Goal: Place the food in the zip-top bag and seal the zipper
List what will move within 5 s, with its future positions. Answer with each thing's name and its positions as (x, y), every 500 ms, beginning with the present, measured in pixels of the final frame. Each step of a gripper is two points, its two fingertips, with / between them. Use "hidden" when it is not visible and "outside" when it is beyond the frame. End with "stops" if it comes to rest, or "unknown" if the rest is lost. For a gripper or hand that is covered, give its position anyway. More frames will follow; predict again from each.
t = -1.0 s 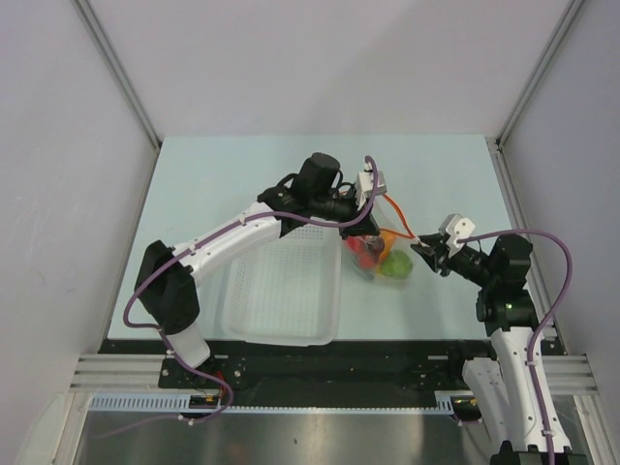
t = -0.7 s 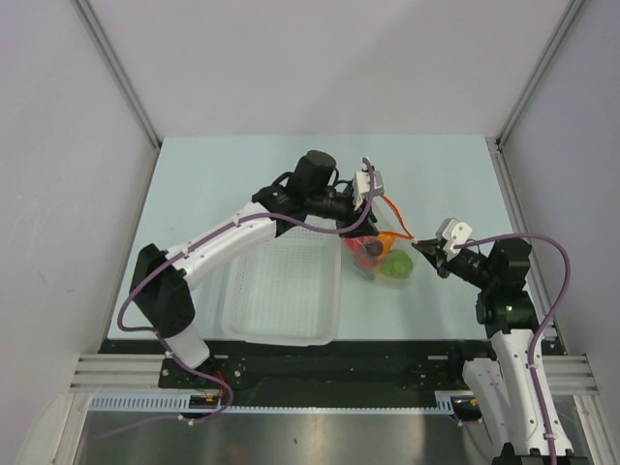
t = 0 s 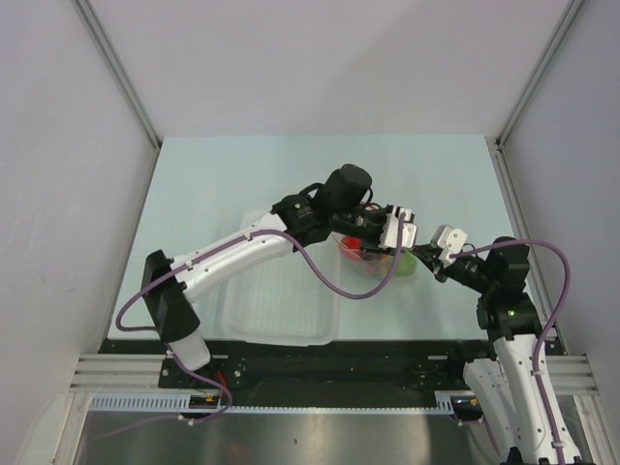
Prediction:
clear zip-top bag of toy food with orange zipper: (379, 252) (379, 252) (380, 251) (397, 253) (398, 244) (394, 244) (397, 249) (402, 248) (421, 236) (461, 164) (436, 238)
robot's left gripper: (410, 235)/(405, 253) (413, 240)/(411, 250) (406, 244)/(406, 245) (367, 223)/(367, 223) (341, 206)/(341, 207) (351, 200)/(351, 201) (355, 206)/(355, 207) (355, 206)/(355, 207) (349, 179)/(353, 213) (327, 171)/(338, 203) (305, 186)/(320, 215)
robot's right gripper: (407, 247)/(407, 247) (406, 247)/(406, 247) (410, 247)/(410, 247) (434, 240)/(434, 240) (444, 232)/(444, 232) (423, 236)/(441, 205) (390, 242)/(399, 216) (401, 229)/(401, 229) (425, 212)/(425, 212) (464, 152)/(464, 152) (428, 262)/(428, 262)

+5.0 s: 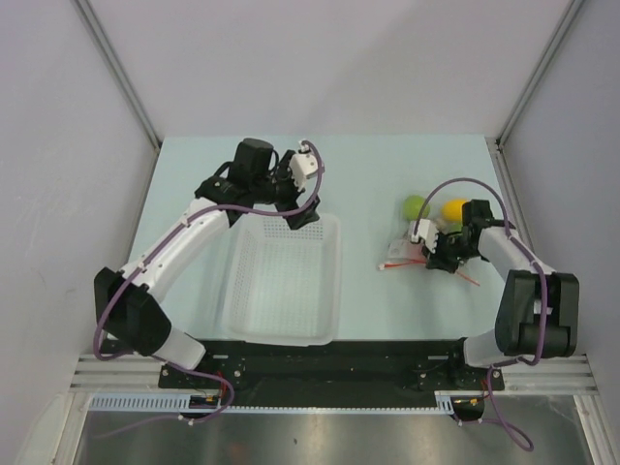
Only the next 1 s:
clear zip-top bag of toy food with orange zipper: (435, 240) (433, 256) (433, 256)
robot's left gripper: (304, 189)/(319, 217) (262, 187)/(285, 206) (195, 189)/(221, 190)
robot's right gripper: (426, 265)/(426, 265) (422, 277)/(427, 249) (419, 222)/(442, 201)

